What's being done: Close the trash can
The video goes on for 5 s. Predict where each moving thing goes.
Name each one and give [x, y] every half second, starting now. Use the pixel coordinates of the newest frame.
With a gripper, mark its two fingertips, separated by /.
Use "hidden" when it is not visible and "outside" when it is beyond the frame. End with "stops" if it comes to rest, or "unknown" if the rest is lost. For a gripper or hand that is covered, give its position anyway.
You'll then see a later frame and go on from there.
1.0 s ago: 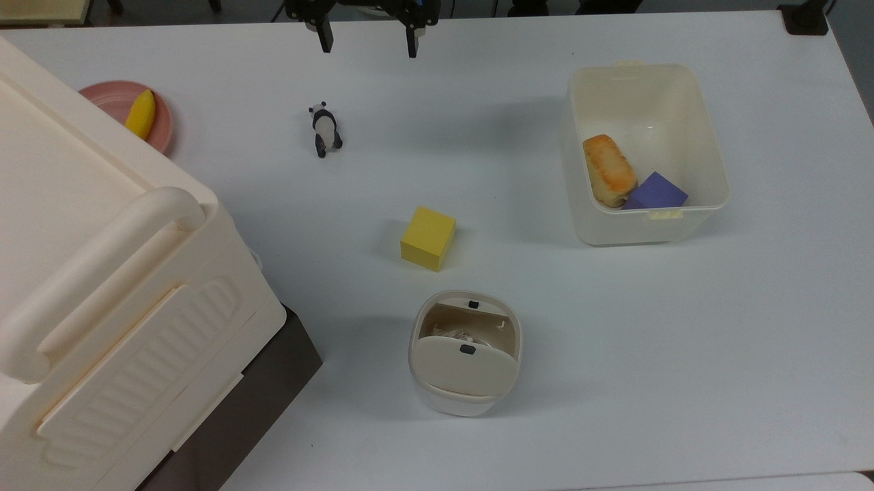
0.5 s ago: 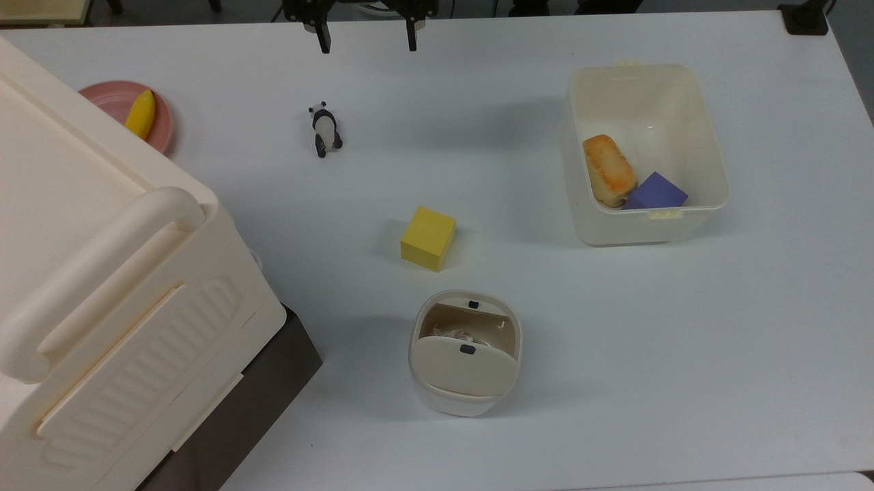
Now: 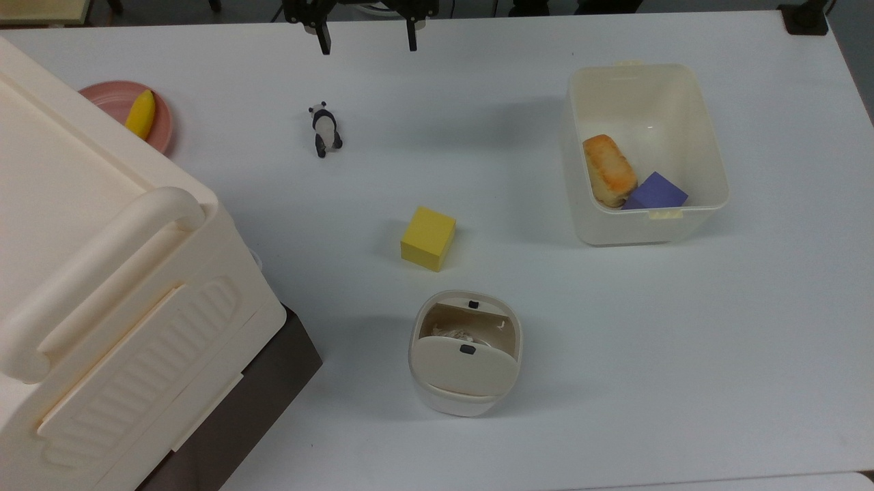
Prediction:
gripper: [332, 50]/[410, 47] [355, 63]/[389, 62] [372, 69]/[373, 69] [392, 173]/[393, 172] [425, 246]/[426, 245] [417, 306]/[418, 306] [418, 312]/[419, 312] [424, 315]/[425, 315] [450, 362]/[451, 362] [459, 373]/[459, 373] [458, 379]/[458, 379]

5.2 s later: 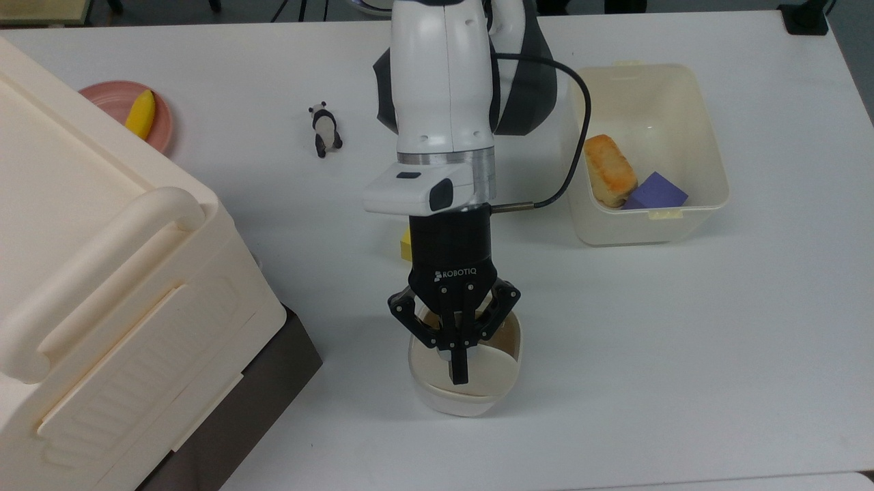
small white trash can: [466, 355] [467, 369] [455, 344] stops
gripper: [457, 382]/[458, 382] [471, 377]/[472, 377] [468, 366]/[469, 366] [462, 364]/[463, 364] [455, 327]/[456, 327] [448, 321]/[448, 321] [438, 317]/[439, 317] [434, 313]/[434, 313] [398, 220]/[425, 218] [328, 52]/[403, 60] [298, 18]/[374, 32]

